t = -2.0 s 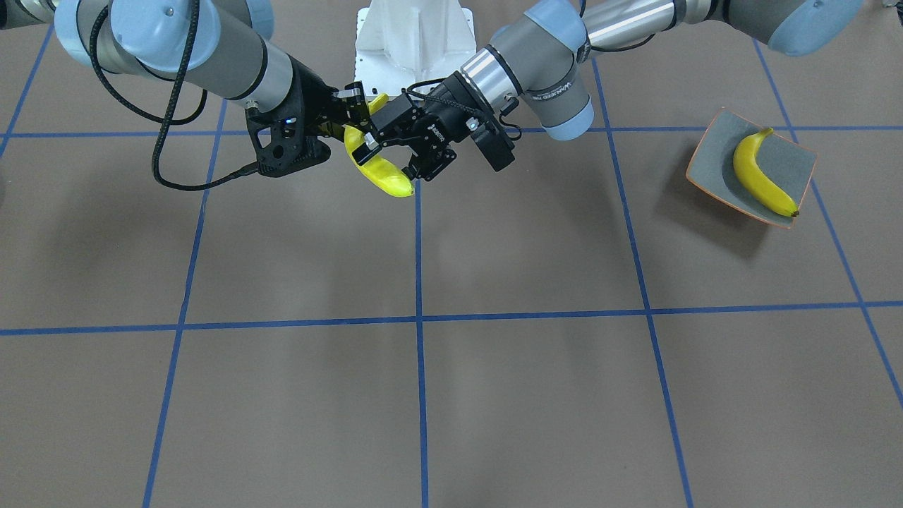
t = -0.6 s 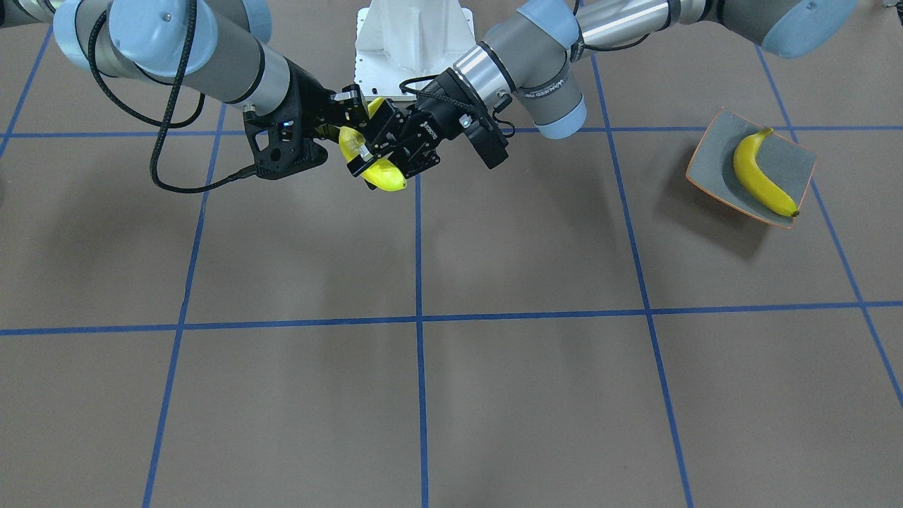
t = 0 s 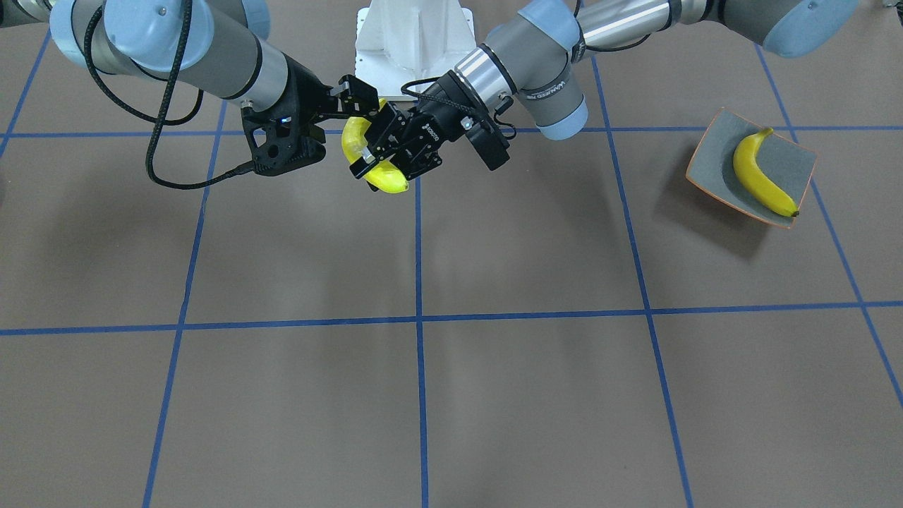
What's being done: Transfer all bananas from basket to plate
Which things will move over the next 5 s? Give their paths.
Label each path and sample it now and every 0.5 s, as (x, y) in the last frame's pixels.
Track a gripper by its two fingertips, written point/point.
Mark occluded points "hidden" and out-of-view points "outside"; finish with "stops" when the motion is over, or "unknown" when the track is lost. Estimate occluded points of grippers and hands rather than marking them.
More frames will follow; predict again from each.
curved yellow banana: (368, 152) (393, 177) (447, 193) (569, 187) (667, 177) (748, 164) (755, 163) (753, 165) (746, 171) stops
robot's left gripper: (370, 186)/(354, 174) (385, 208)/(370, 199) (441, 245)/(427, 240) (583, 243)/(565, 244) (710, 204)/(688, 207) (773, 189)/(750, 194) (771, 190)/(749, 194) (769, 192)/(748, 197) (784, 191)/(736, 201) (774, 199)/(724, 204) (774, 213)/(721, 218)
robot's right gripper: (379, 121)/(329, 138) (353, 109)/(303, 128) (253, 121)/(204, 140) (142, 197)/(88, 207) (112, 220)/(54, 227) (108, 223)/(51, 229) (108, 224)/(51, 230) (107, 225)/(50, 231) (108, 225)/(51, 231) (82, 236)/(23, 243) outside

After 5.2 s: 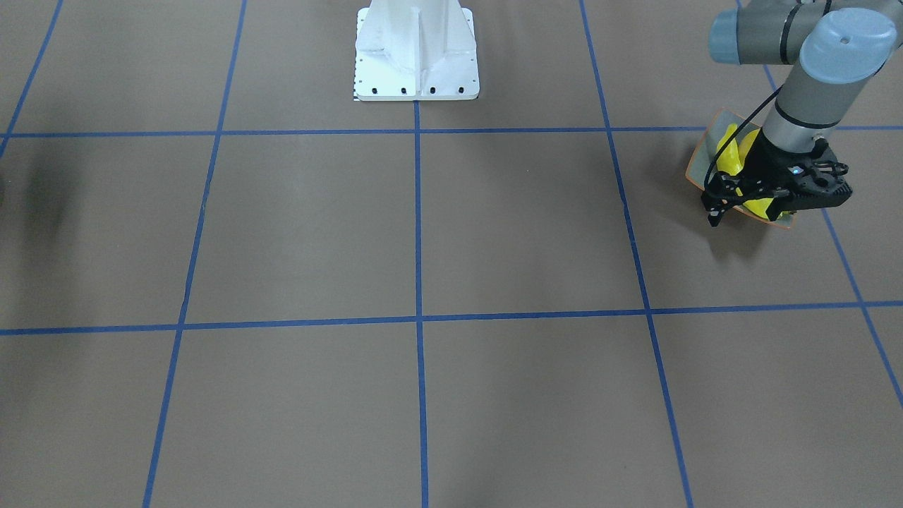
robot's left gripper: (768, 218)/(714, 222) (763, 222)/(709, 227) (758, 224)/(705, 228) (755, 226)/(701, 230) (750, 229)/(695, 232) (748, 229)/(694, 232) stops

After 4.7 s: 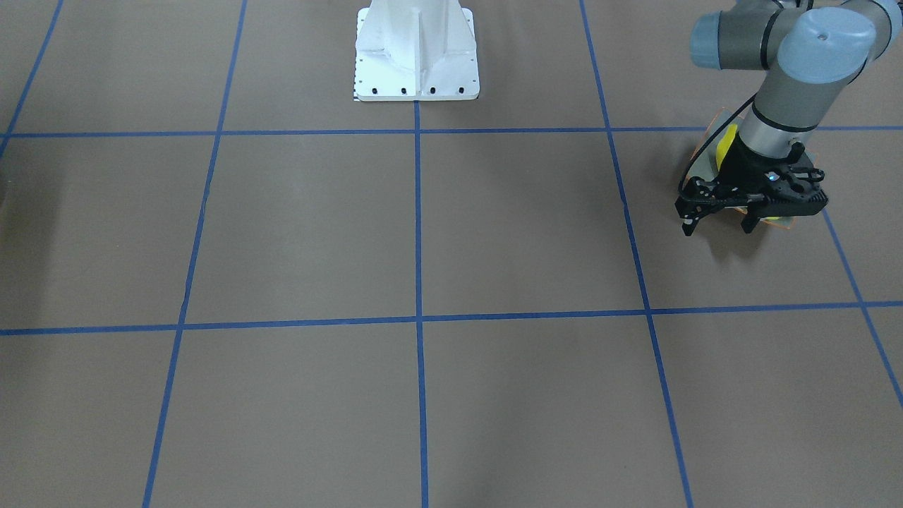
long yellow banana: hidden hidden (62, 303) (262, 250) (353, 211) (418, 180) (426, 175) (427, 172) (427, 171) (427, 173) (427, 179)
robot's left gripper: (743, 230)/(688, 232) (742, 234)/(687, 236) (731, 242)/(676, 242) (670, 257)/(614, 254) (563, 262)/(517, 247) (497, 240)/(459, 219) (467, 219)/(431, 195) (456, 215)/(420, 192) (437, 202)/(402, 178) (426, 200)/(402, 185) (423, 200)/(406, 190)
robot's right gripper: outside outside (96, 279)/(69, 288) (287, 222)/(266, 231) (392, 173)/(372, 182) (439, 154)/(418, 163) (445, 150)/(424, 160) (446, 145)/(426, 155) (446, 145)/(426, 155) (443, 146)/(423, 156) (439, 149)/(415, 159)

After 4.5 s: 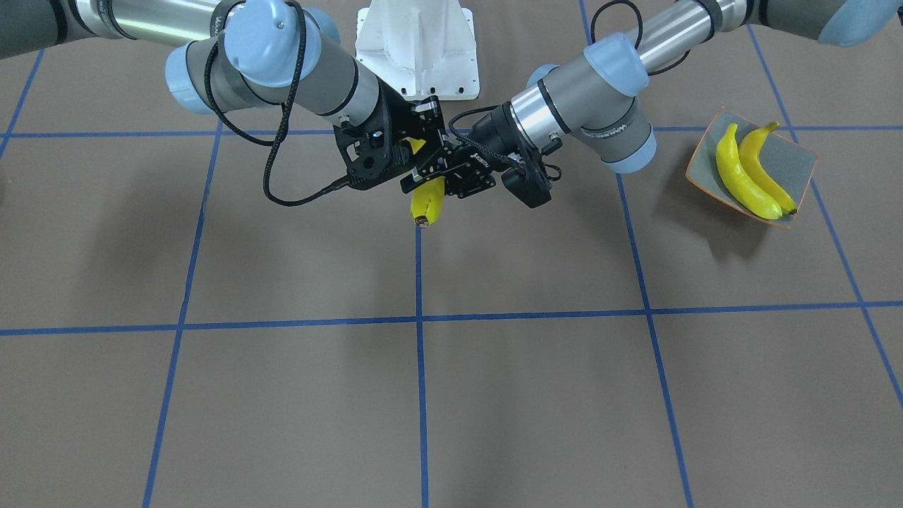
long yellow banana: (427, 174) (427, 179) (427, 185) (432, 191) (465, 204) (499, 216) (597, 205) (687, 192) (713, 180) (739, 167) (740, 167)
robot's left gripper: (425, 200)/(402, 186) (423, 200)/(407, 190) (422, 200)/(409, 193) (426, 205)/(412, 198) (434, 211)/(420, 205) (487, 229)/(475, 225) (622, 238)/(613, 237) (682, 197)/(674, 197) (724, 174)/(715, 174) (739, 171)/(730, 172) (740, 170)/(731, 171)
robot's right gripper: (443, 146)/(422, 156) (440, 148)/(414, 159) (453, 134)/(405, 153) (448, 123)/(399, 143) (401, 121)/(352, 142) (306, 143)/(259, 160) (223, 188)/(177, 201) (167, 227)/(114, 237) (136, 235)/(80, 244) (132, 237)/(75, 245) (129, 242)/(72, 249)

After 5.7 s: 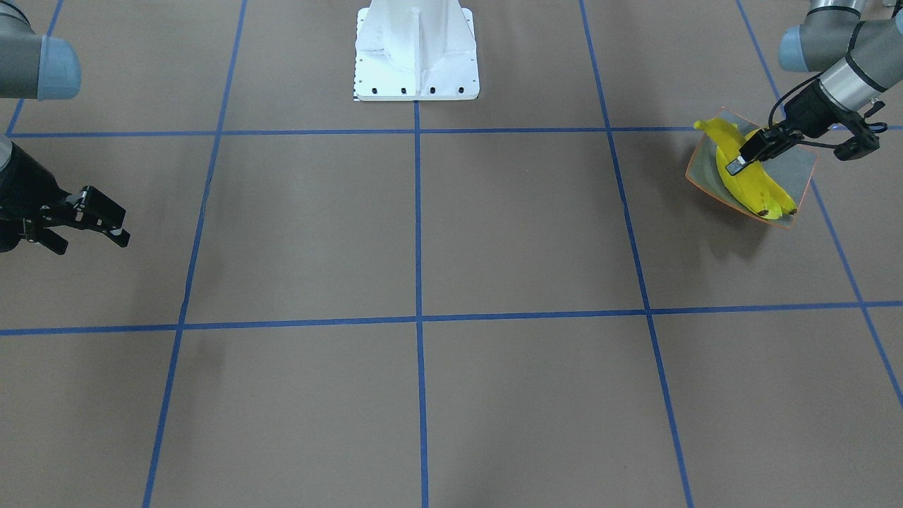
robot's left gripper: (737, 171)/(728, 172) (743, 176)/(728, 177) (754, 174)/(728, 175) (769, 175)/(742, 173) (806, 185)/(771, 184) (842, 195)/(799, 195) (843, 200)/(799, 199) (848, 206)/(803, 207) (850, 216)/(804, 217) stops
robot's right gripper: (127, 244)/(69, 251) (126, 245)/(69, 252) (127, 246)/(69, 253) (94, 245)/(34, 255) (1, 257)/outside outside outside outside outside outside outside

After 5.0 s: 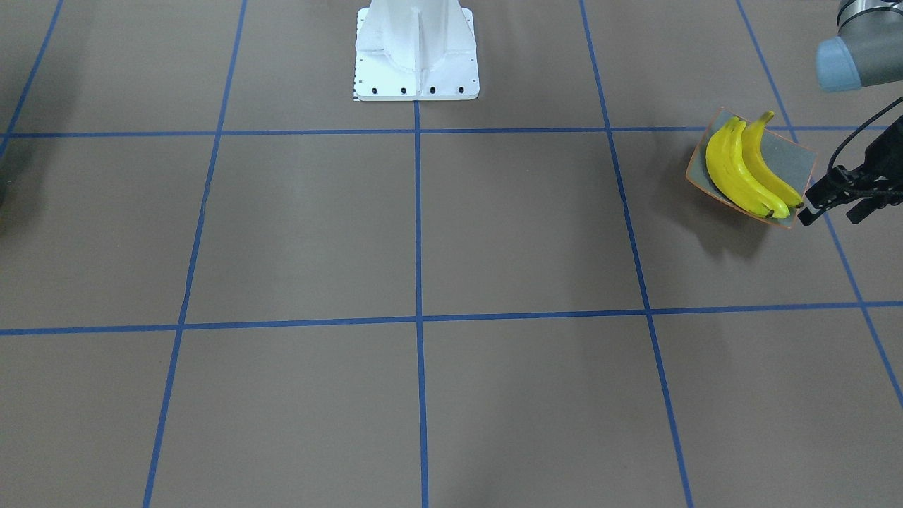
yellow banana: hidden hidden hidden hidden hidden hidden hidden hidden (107, 205) (170, 194) (294, 172)
robot's left gripper: (849, 220)/(803, 221) (848, 220)/(803, 221) (848, 220)/(803, 221) (848, 220)/(803, 221) (848, 221)/(802, 221) (847, 221)/(801, 221) (847, 222)/(801, 222) (847, 223)/(801, 223) (844, 236)/(798, 236) (814, 256)/(769, 250) (754, 258)/(715, 247)
robot's right gripper: outside outside outside outside outside outside outside outside (37, 195)/(6, 209) (232, 172)/(205, 186) (326, 151)/(301, 165)

